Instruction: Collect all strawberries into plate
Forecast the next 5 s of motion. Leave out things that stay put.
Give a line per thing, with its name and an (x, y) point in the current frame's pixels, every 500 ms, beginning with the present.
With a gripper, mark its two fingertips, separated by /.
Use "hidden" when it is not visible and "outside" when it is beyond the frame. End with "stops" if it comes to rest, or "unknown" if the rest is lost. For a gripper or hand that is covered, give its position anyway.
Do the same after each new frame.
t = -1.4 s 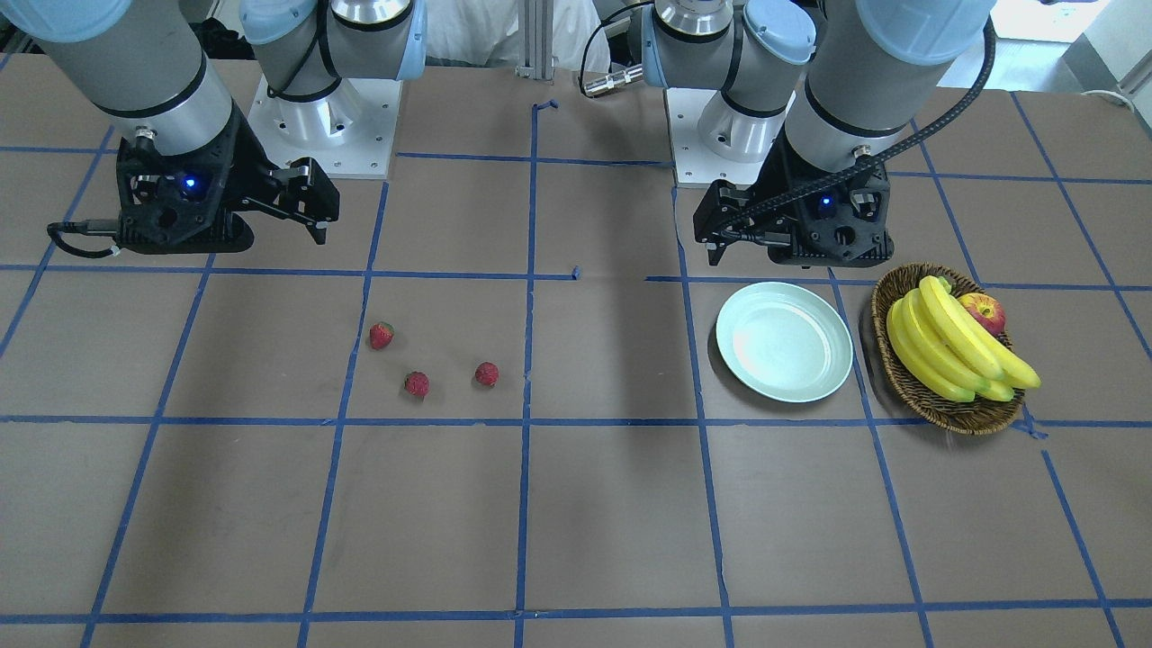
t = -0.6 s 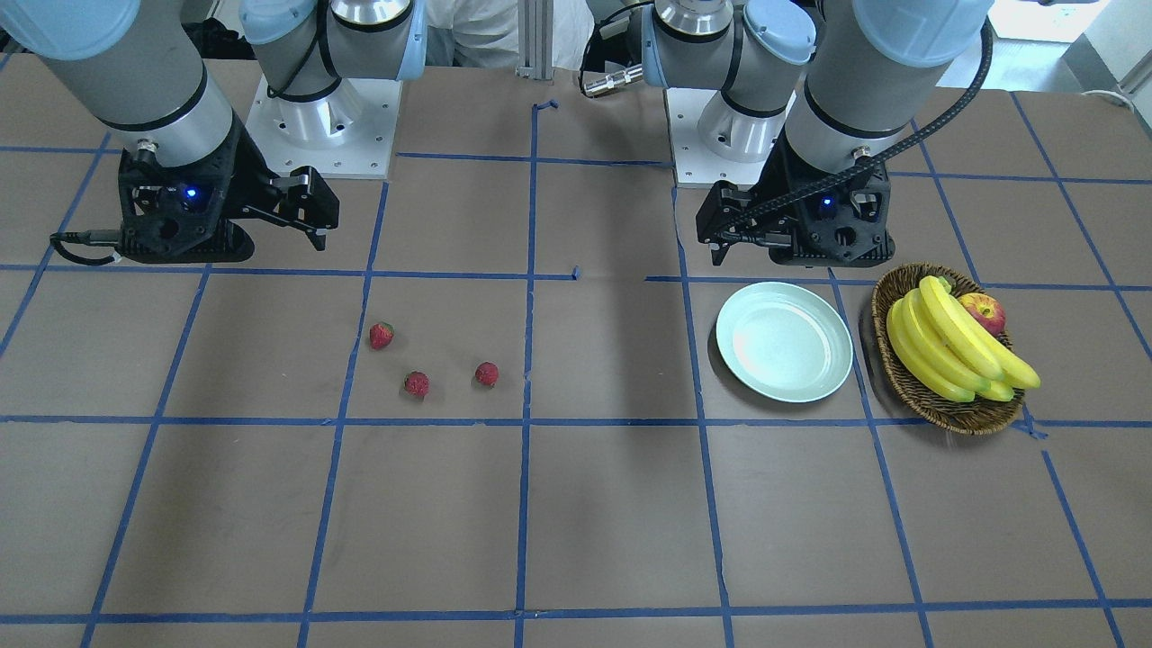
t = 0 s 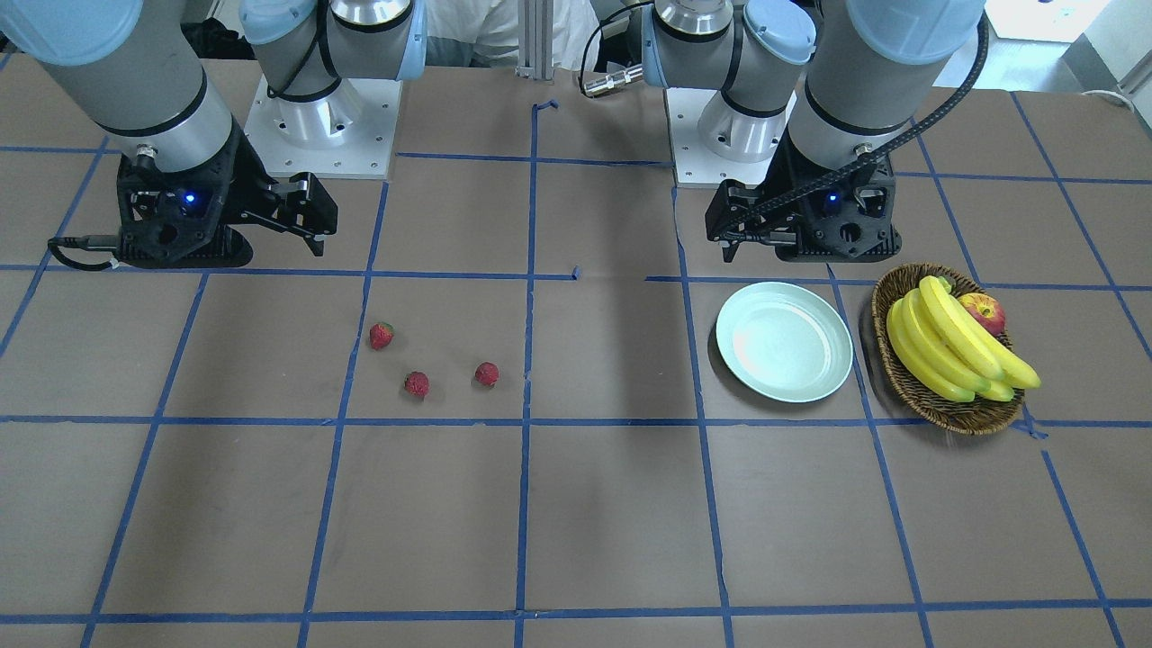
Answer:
robot's left gripper: (815, 257)/(732, 257) (810, 255)/(728, 255) (796, 254)/(715, 252) (786, 256)/(706, 254) (786, 258)/(707, 256) (785, 259)/(706, 257) (784, 259)/(705, 257) (783, 259)/(705, 256) (784, 258)/(705, 256) (786, 258)/(708, 255) (830, 255)/(749, 255)
robot's right gripper: (319, 250)/(228, 252) (321, 262)/(231, 264) (345, 300)/(260, 303) (411, 347)/(338, 355) (432, 361)/(366, 370) (436, 365)/(373, 376) (440, 372)/(380, 383) (441, 374)/(386, 385) (426, 381)/(403, 385) (426, 389)/(402, 393) (488, 382)/(462, 385)

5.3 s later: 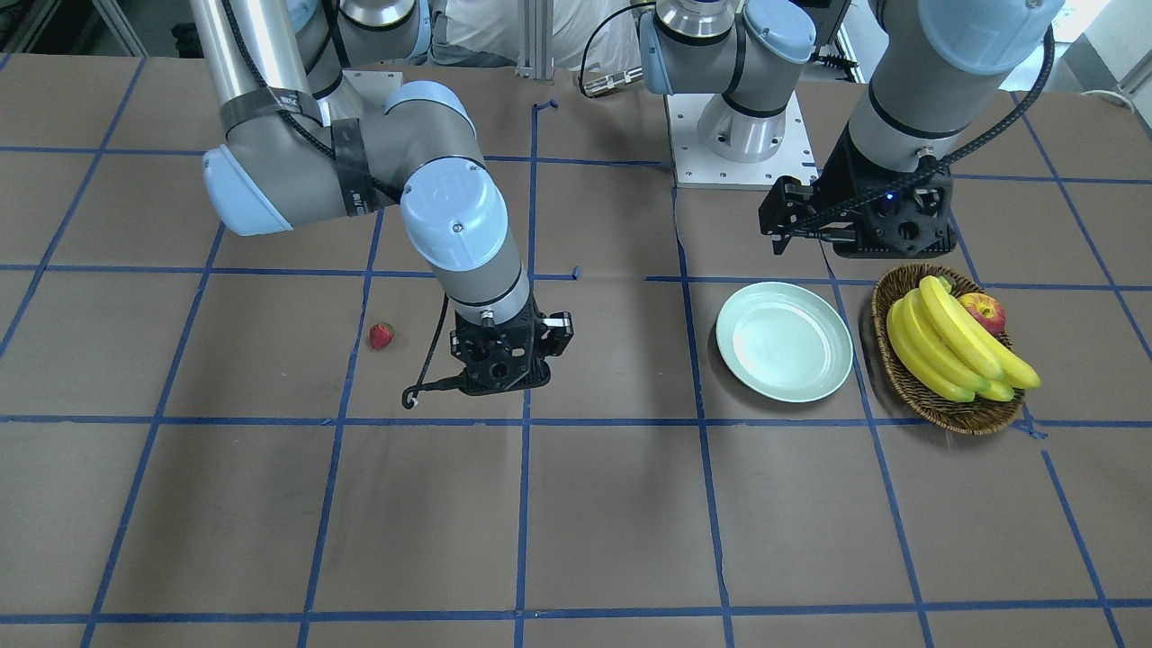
red strawberry: hidden hidden (581, 371) (591, 376) (601, 374) (605, 365) stops
robot's right gripper: (537, 366)/(512, 370) (577, 366)/(554, 371) (582, 369)/(559, 374) (591, 361)/(565, 367) (599, 345)/(550, 356) (574, 330)/(509, 341) (537, 341)/(472, 352) (517, 357)/(455, 369) (513, 362)/(457, 373) (500, 366)/(472, 372) (499, 370)/(478, 374)

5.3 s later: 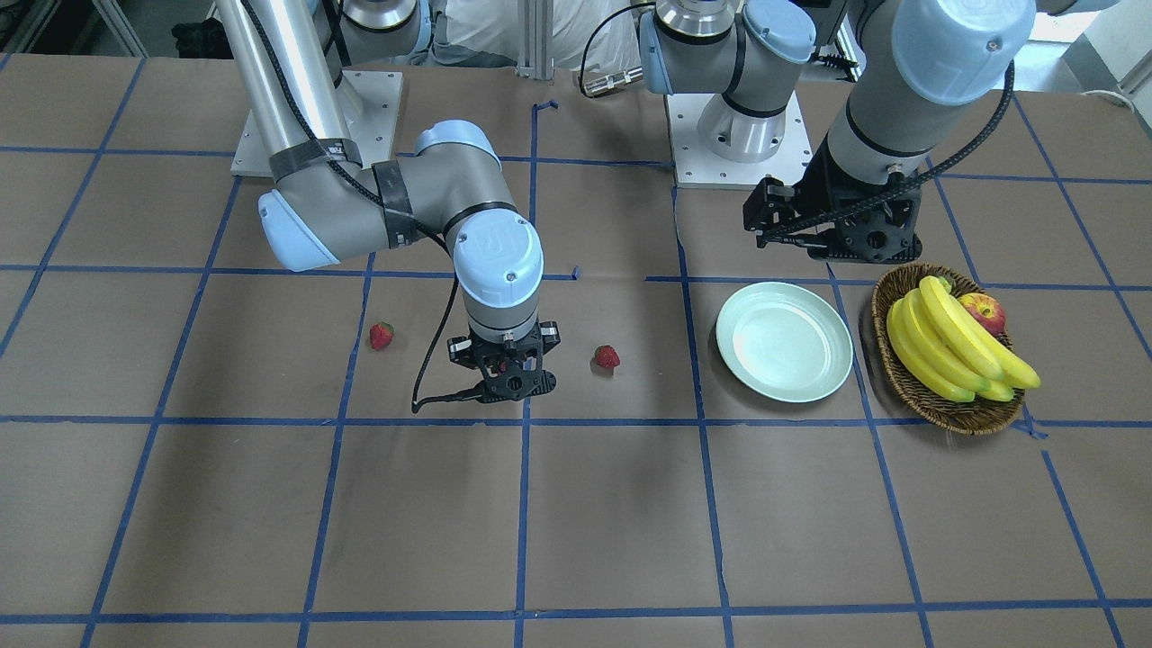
robot's right gripper: (516, 363)/(494, 367) (565, 342)/(545, 346) (574, 344)/(549, 349) (585, 336)/(524, 348) (496, 326)/(429, 333) (407, 329)/(337, 330) (393, 327)/(330, 321) (404, 323)/(346, 316) (402, 335)/(347, 329) stops

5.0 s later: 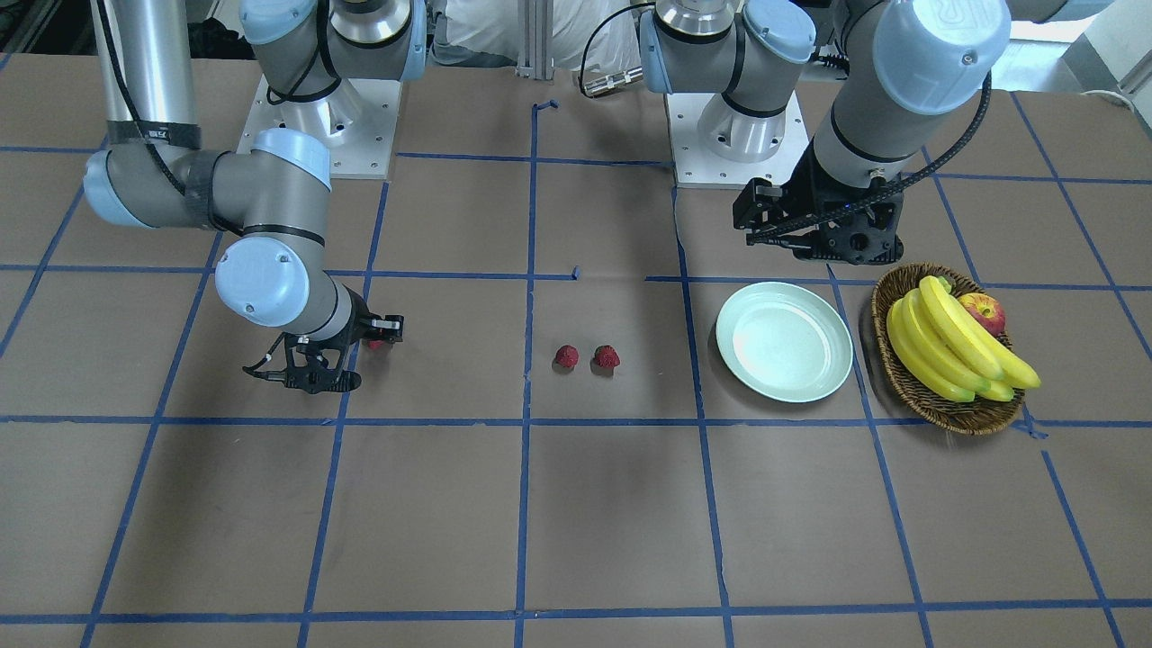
red strawberry: (376, 338) (377, 346) (381, 354) (455, 372) (528, 391) (548, 394) (556, 394) stops
robot's left gripper: (828, 246)/(752, 243) (827, 246)/(752, 243) (827, 246)/(751, 243) (826, 246)/(751, 242) (813, 244)/(738, 240) (809, 243)/(733, 241) (811, 243)/(735, 240) (812, 243)/(736, 240) (812, 242)/(736, 240) (799, 241)/(724, 237) (769, 251)/(696, 261)
robot's right gripper: (394, 337)/(354, 333) (382, 337)/(361, 337) (400, 350)/(377, 351) (496, 364)/(472, 366) (549, 391)/(526, 392) (573, 393)/(551, 395) (577, 390)/(554, 392) (588, 383)/(538, 389) (573, 360)/(507, 369) (440, 331)/(364, 338) (314, 299)/(226, 298)

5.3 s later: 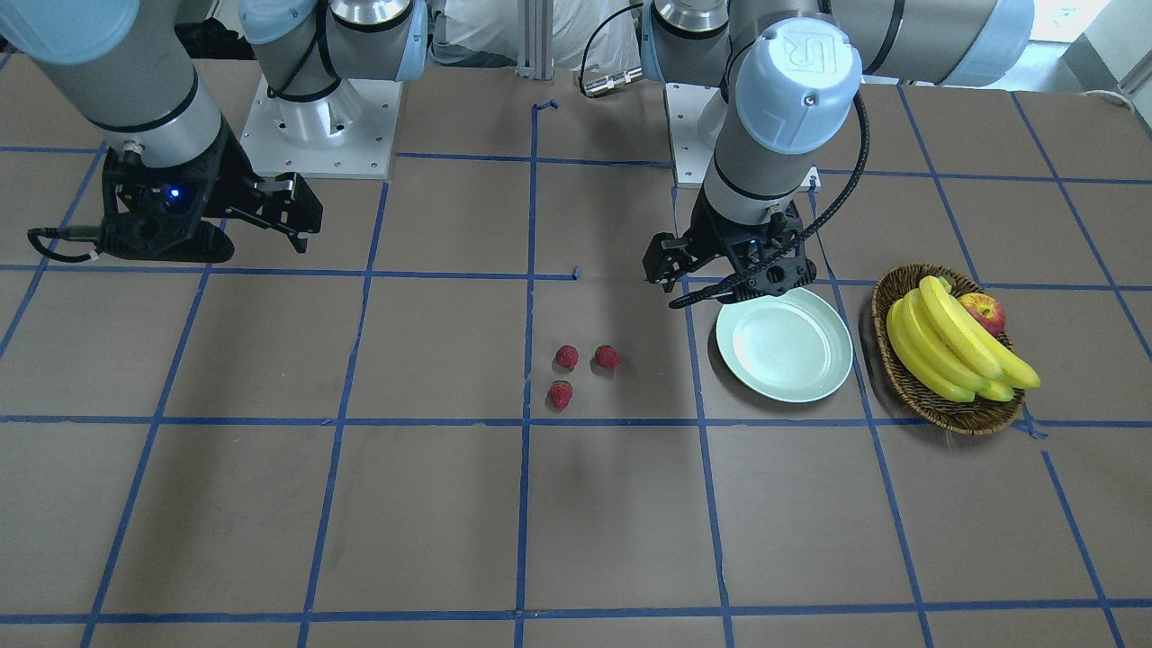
red strawberry: (607, 358) (607, 358) (607, 358) hidden hidden hidden hidden hidden hidden (673, 358) (766, 346)
robot's left gripper: (743, 268)/(673, 285) (696, 298)/(636, 325) (658, 320)/(608, 355) (640, 344)/(593, 379) (633, 349)/(595, 380) (630, 343)/(592, 374) (625, 345)/(593, 369) (617, 352)/(601, 364) (633, 354)/(616, 365) (705, 345)/(685, 352) (784, 338)/(763, 340)
robot's right gripper: (302, 252)/(212, 249) (305, 236)/(215, 233) (310, 238)/(222, 234) (312, 242)/(224, 237) (318, 247)/(234, 243) (320, 249)/(236, 245) (320, 249)/(237, 246) (323, 257)/(240, 254) stops

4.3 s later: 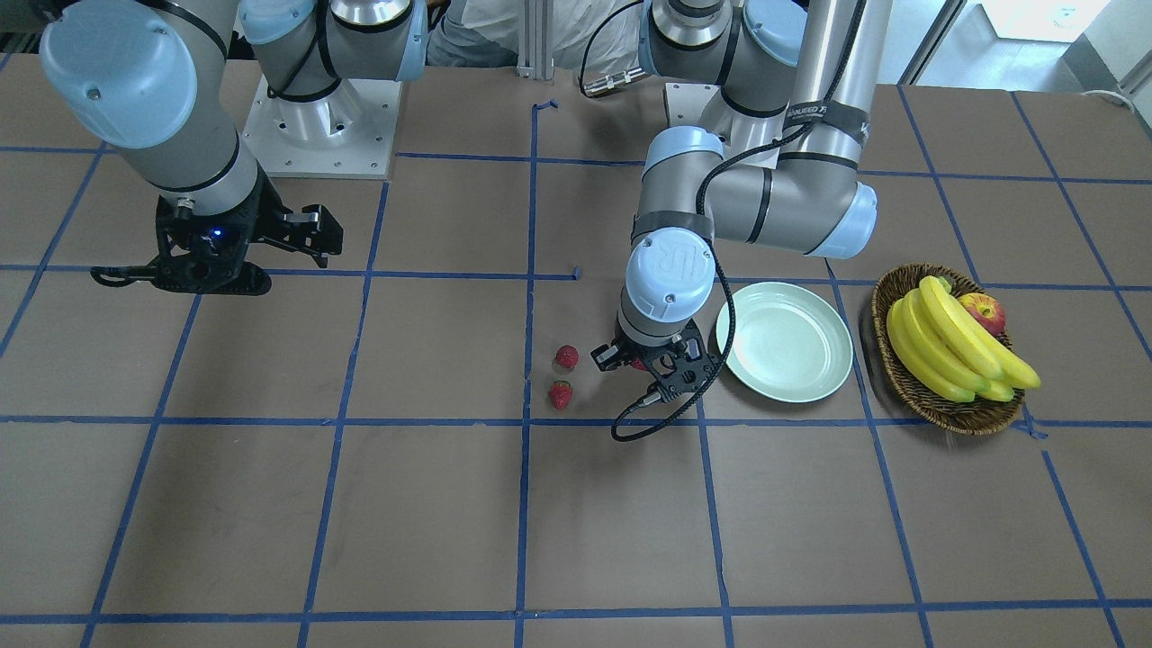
red strawberry: (639, 362) (733, 350) (796, 342) hidden hidden hidden (826, 355) stops
robot's left gripper: (675, 350)/(655, 358) (760, 338)/(739, 343) (802, 338)/(781, 337) (823, 335)/(761, 334) (823, 348)/(760, 344) (785, 365)/(719, 352) (724, 380)/(658, 365) (649, 397)/(584, 383) (610, 403)/(551, 393) (590, 397)/(538, 391) (572, 397)/(551, 395)

